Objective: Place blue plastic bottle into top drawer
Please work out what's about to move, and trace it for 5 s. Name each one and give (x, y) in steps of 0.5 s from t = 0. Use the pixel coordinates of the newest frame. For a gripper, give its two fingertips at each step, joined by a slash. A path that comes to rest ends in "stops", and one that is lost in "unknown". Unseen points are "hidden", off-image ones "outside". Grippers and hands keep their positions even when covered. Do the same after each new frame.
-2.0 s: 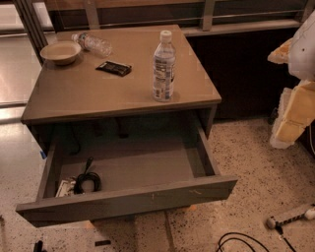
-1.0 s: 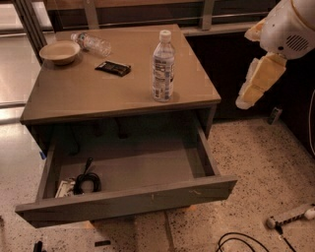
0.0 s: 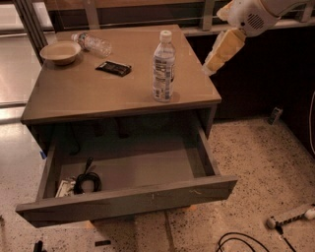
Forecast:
clear bottle with white cap and blue label: (164, 69) (164, 69) (164, 69) (164, 69) (164, 69) (164, 69) (164, 69) (164, 69) (163, 68) (164, 71) (166, 83)
robot gripper: (206, 73)/(207, 64) (198, 80)/(199, 69) (184, 82)/(186, 69) (172, 82)/(174, 69) (165, 81)/(168, 66) (158, 79)/(161, 64) (153, 72)/(156, 62) (153, 70)/(156, 62) (153, 69)/(156, 62) (154, 73)/(157, 64) (156, 84)/(159, 74)

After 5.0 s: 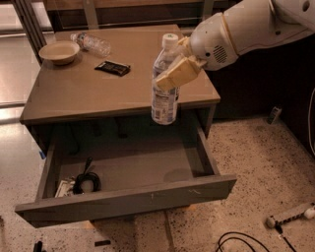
clear bottle with white cap and blue label: (166, 83) (167, 97) (166, 117) (162, 137) (160, 150) (160, 152) (158, 153) (155, 155) (153, 156) stops
robot gripper: (156, 84)/(159, 74) (156, 99)/(159, 88) (156, 121)/(159, 109) (152, 143)/(154, 128) (151, 157)/(152, 136) (150, 159)/(152, 136) (150, 159)/(151, 136) (148, 160)/(148, 137) (146, 162)/(146, 139) (144, 162)/(144, 140) (144, 162)/(143, 140)

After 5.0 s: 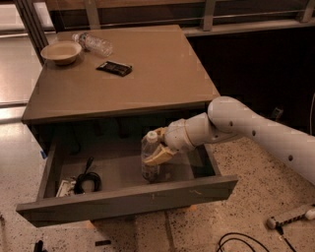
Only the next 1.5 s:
robot gripper: (144, 162)/(143, 140) (144, 162)/(143, 140) (146, 169)/(146, 133) (149, 176)/(148, 125)

